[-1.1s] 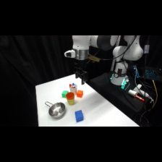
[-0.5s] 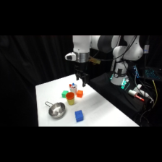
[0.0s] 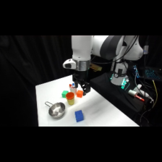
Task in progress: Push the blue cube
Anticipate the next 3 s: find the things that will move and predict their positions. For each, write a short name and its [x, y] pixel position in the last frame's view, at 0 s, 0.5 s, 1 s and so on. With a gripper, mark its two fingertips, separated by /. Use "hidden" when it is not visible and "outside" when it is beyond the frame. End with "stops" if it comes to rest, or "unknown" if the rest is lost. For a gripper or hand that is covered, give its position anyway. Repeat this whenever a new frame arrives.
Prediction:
black robot gripper: [76, 88]/[84, 95] [77, 96]/[81, 100] [78, 104]/[79, 105] [81, 112]/[82, 113] [80, 114]/[81, 115] [81, 115]/[82, 116] [80, 108]/[80, 109]

